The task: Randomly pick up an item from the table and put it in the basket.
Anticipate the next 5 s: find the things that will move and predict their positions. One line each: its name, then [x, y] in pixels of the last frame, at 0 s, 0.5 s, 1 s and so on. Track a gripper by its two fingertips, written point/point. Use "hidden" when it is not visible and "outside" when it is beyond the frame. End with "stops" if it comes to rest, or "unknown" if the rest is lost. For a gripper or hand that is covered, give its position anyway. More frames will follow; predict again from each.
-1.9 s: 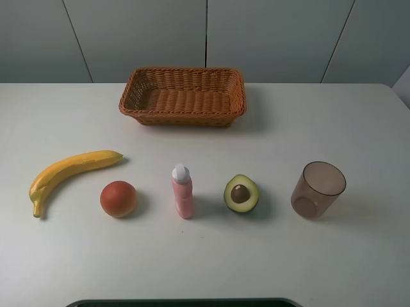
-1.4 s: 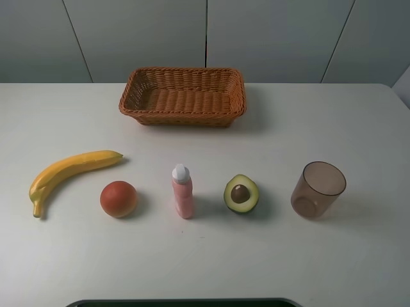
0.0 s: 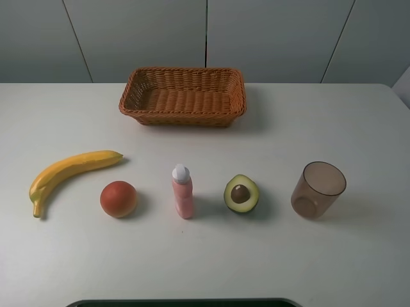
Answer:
avocado half: [242, 194] [242, 194] [242, 194] [242, 194] [242, 194] [242, 194] [242, 195] [243, 190] [247, 162] [235, 51] [215, 48]
black robot gripper: outside outside outside outside [240, 143]/[281, 122] [228, 184]/[269, 166] [218, 209]/[259, 193] [220, 206]/[258, 189] [228, 176]/[261, 160] [216, 61]/[246, 47] [202, 54]/[226, 45]

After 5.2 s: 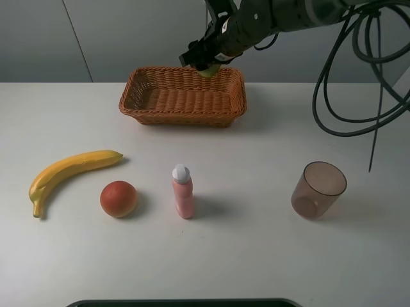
avocado half: [208, 66] [206, 83] [210, 90] [211, 93] stops
black robot gripper: [199, 70]/[220, 63] [197, 85]/[219, 78] [190, 81]/[222, 72] outside outside outside outside outside outside outside outside

